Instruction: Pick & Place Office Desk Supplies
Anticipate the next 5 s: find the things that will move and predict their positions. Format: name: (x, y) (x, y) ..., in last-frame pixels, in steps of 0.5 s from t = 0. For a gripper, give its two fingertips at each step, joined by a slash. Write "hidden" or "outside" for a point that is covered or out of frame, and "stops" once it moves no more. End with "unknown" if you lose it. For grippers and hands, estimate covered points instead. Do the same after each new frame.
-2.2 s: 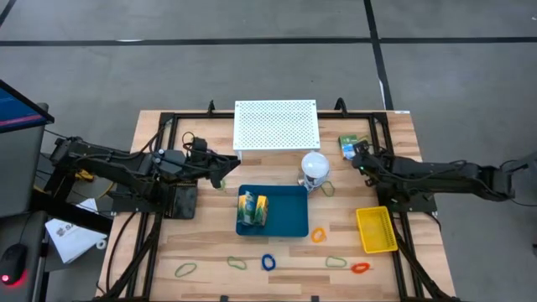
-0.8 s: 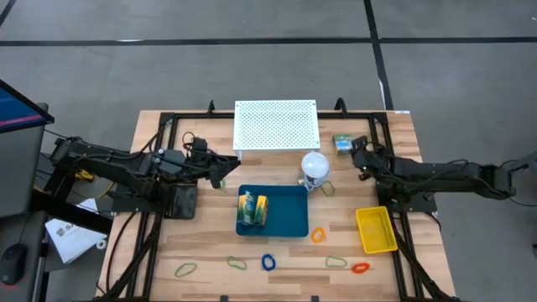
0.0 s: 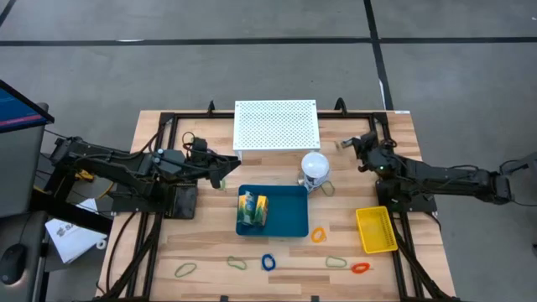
green and yellow box: (345, 143) (343, 130) (339, 126) (335, 122) (321, 121) (304, 123) (294, 128) (289, 130) (288, 131) (287, 133) (282, 126)
robot's left gripper: (239, 157)/(241, 161) (238, 153)/(241, 157) (246, 132)/(254, 145) (269, 129)/(282, 149) (276, 134)/(287, 154) (280, 133)/(290, 154) (277, 127)/(289, 146) (280, 123)/(292, 142) (286, 117)/(297, 134) (291, 124)/(294, 130) (289, 122)/(293, 128)
robot's right gripper: (353, 137)/(353, 137) (353, 125)/(353, 125) (357, 116)/(357, 116) (343, 115)/(343, 115) (330, 116)/(330, 116) (311, 118)/(311, 118) (303, 123)/(303, 123) (299, 125)/(299, 125) (298, 126)/(298, 126) (299, 126)/(298, 126) (303, 123)/(299, 125)

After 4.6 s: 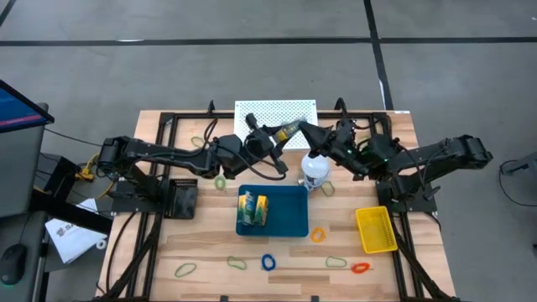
green and yellow box: (288, 131) (280, 125) (265, 122) (250, 146) (263, 177) (277, 195) (286, 208) (286, 211) (284, 213) stops
robot's left gripper: (290, 123)/(294, 129) (287, 120)/(291, 126) (262, 121)/(267, 126) (244, 151)/(247, 156) (262, 187)/(266, 190) (271, 206)/(275, 207) (286, 216)/(290, 216) (283, 210)/(288, 210) (276, 206)/(282, 206) (272, 211)/(277, 211) (271, 211)/(277, 210)
robot's right gripper: (300, 125)/(299, 126) (303, 123)/(300, 125) (312, 120)/(309, 122) (329, 118)/(327, 119) (337, 119)/(336, 120) (336, 129)/(336, 130) (340, 134)/(340, 133) (343, 136)/(344, 136) stops

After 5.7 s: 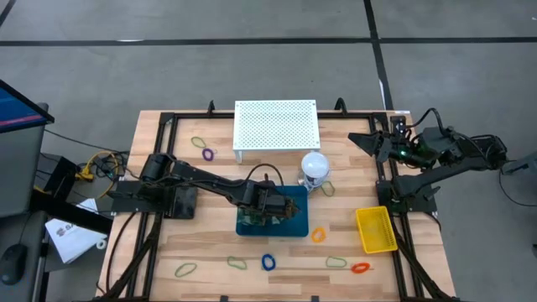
robot's left gripper: (273, 211)/(281, 211) (271, 221)/(280, 222) (271, 215)/(280, 216) (240, 167)/(248, 170) (208, 153)/(214, 158) (196, 158)/(201, 165) (197, 170)/(199, 179) (178, 184)/(184, 189) (179, 200)/(186, 202) (189, 200)/(197, 201) (216, 187)/(221, 188)
robot's right gripper: (347, 137)/(347, 135) (347, 137)/(347, 136) (346, 138)/(347, 137) (347, 137)/(347, 136) (352, 124)/(353, 124) stops

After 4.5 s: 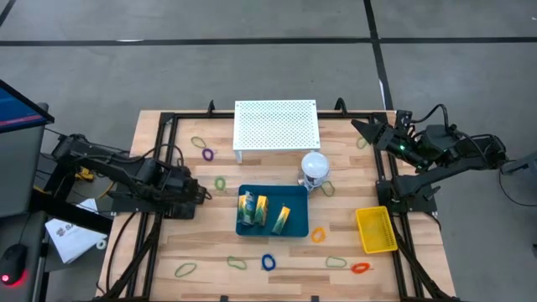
robot's left gripper: (189, 200)/(197, 201) (216, 187)/(221, 188) (225, 157)/(228, 158) (231, 166)/(232, 168) (243, 179)/(242, 184) (245, 187)/(244, 193) (244, 185)/(244, 191) (244, 186)/(244, 191) (244, 186)/(244, 191) (239, 200)/(238, 206) (237, 213)/(238, 219)
robot's right gripper: (351, 121)/(352, 121) (351, 121)/(352, 121) (351, 121)/(351, 121) (348, 123)/(349, 123) (348, 125)/(348, 125) (346, 129)/(347, 129) (343, 135)/(344, 134) (337, 156)/(338, 157) (335, 163)/(335, 164) stops

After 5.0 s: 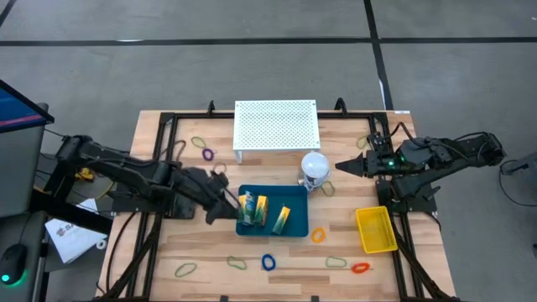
robot's left gripper: (237, 213)/(238, 219) (243, 216)/(244, 221) (253, 199)/(251, 205) (244, 179)/(243, 184) (243, 176)/(243, 181) (244, 173)/(243, 178) (244, 167)/(243, 172) stops
robot's right gripper: (335, 166)/(335, 167) (334, 166)/(335, 167) (334, 164)/(334, 164) (334, 162)/(334, 163) (338, 158)/(341, 159) (357, 143)/(361, 145) (368, 129)/(374, 131) (360, 127)/(367, 129) (356, 145)/(361, 148) stops

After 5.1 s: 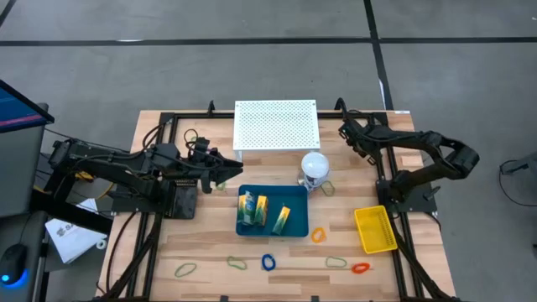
green rubber band: hidden hidden hidden hidden hidden hidden (342, 161) (340, 178) (336, 199) (332, 226) (353, 228)
robot's right gripper: (354, 143)/(359, 147) (358, 141)/(362, 145) (357, 144)/(360, 148) (361, 143)/(364, 147) (362, 145)/(362, 145) (350, 137)/(350, 137) (341, 153)/(341, 153) (339, 176)/(339, 176) (336, 197)/(336, 197) (333, 224)/(333, 224) (353, 225)/(353, 225)

